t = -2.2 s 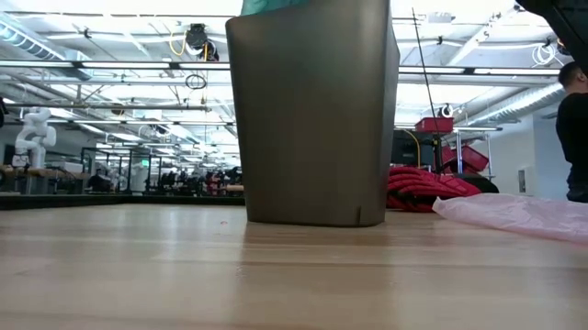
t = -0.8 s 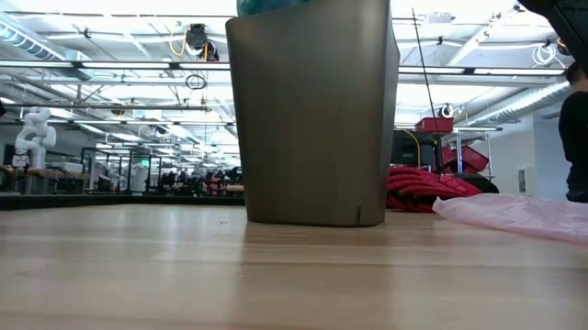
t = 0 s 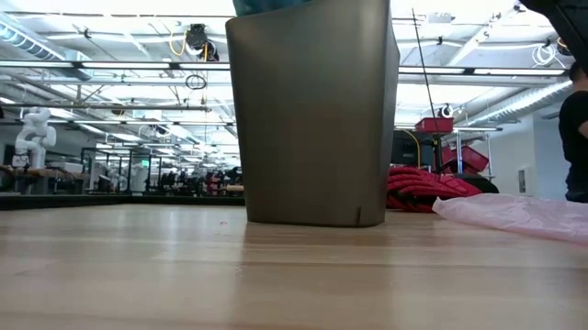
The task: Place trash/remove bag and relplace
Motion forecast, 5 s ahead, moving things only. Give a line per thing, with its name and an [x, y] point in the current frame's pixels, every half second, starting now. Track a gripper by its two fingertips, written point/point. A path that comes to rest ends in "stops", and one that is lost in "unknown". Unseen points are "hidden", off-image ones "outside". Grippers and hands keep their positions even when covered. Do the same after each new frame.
filled green trash bag: [279, 4] [278, 4] [275, 11] [270, 37] [261, 74] [219, 114] [185, 136] [169, 147] [164, 153] stops
robot's left gripper: outside outside outside outside outside [227, 14]/[227, 14] [196, 79]/[196, 79] [162, 79]/[162, 79] [163, 89]/[167, 88] [170, 45]/[182, 41] [202, 13]/[203, 13]
robot's right gripper: outside outside outside outside outside/[284, 12] outside/[293, 10] outside/[295, 6] outside/[299, 0] outside outside/[298, 0] outside

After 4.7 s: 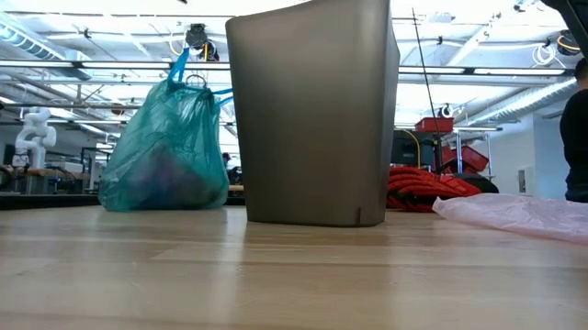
filled green trash bag: [164, 154] [164, 154] [162, 160] [157, 176] stops
pale pink bin liner: [531, 215] [531, 215] [531, 215] [531, 215] [531, 215] [531, 215] [531, 215] [531, 215] [531, 215] [531, 215] [533, 197]
robot's left gripper: [186, 7]/[193, 1] [218, 51]/[218, 51] [207, 130]/[207, 130] [180, 177]/[180, 177] [199, 166]/[199, 166] [217, 80]/[217, 80] outside outside outside stops

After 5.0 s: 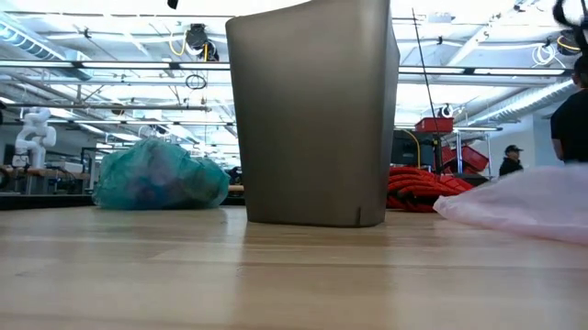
pale pink bin liner: [535, 204] [516, 112] [443, 46] [390, 11] [354, 5] [333, 5] [320, 5] [318, 5] [320, 5] [317, 6] [372, 14]

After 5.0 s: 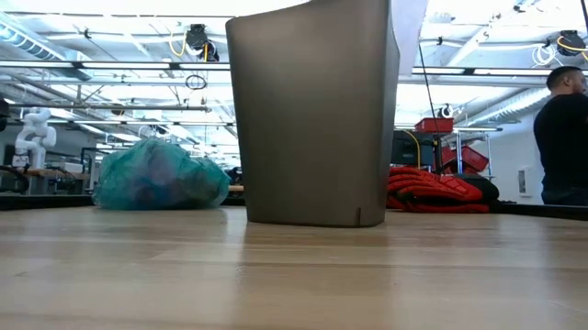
pale pink bin liner: [372, 14] [349, 11] [319, 7] [339, 10] [355, 14] [335, 16] [372, 11] [386, 26] stops
robot's left gripper: outside outside outside outside outside outside outside [329, 38]/[329, 38] outside [307, 12]/[307, 12] [325, 73]/[325, 73]

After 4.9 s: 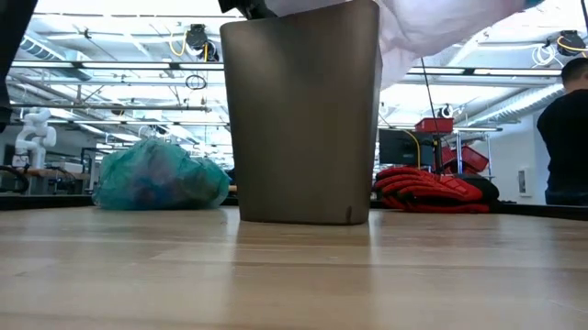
pale pink bin liner: [386, 26] [390, 29] [390, 35] [386, 33] [375, 34] [371, 35] [371, 36] [372, 37] [372, 36] [378, 32] [364, 14]
grey trash bin: [302, 114] [301, 119] [299, 120] [290, 123] [289, 123] [289, 123] [288, 124] [288, 125] [296, 124] [306, 117] [308, 99]
robot's left gripper: [323, 69]/[323, 69] [328, 88]/[328, 88] [325, 124]/[325, 124] [302, 62]/[302, 62] [286, 50]/[286, 50] [296, 56]/[296, 56] [306, 50]/[306, 50] [319, 95]/[319, 95] [303, 32]/[303, 32] [307, 88]/[307, 88] [319, 46]/[319, 46]

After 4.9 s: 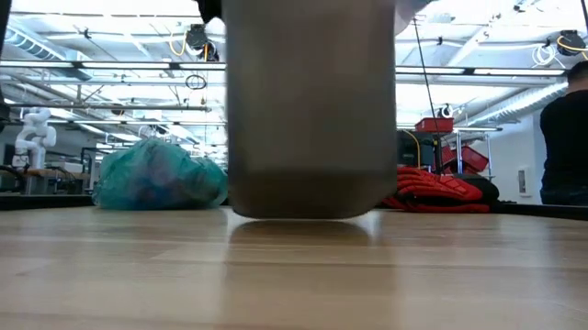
pale pink bin liner: [363, 14] [371, 13] [376, 13] [375, 13] [365, 10] [363, 9] [363, 8] [366, 8] [392, 12] [412, 11] [412, 10]
grey trash bin: [311, 99] [298, 101] [288, 103] [288, 103] [288, 103] [288, 103] [288, 103] [288, 103] [292, 103] [313, 103] [318, 103]
robot's left gripper: [318, 60]/[318, 60] outside outside outside outside outside outside outside outside outside outside

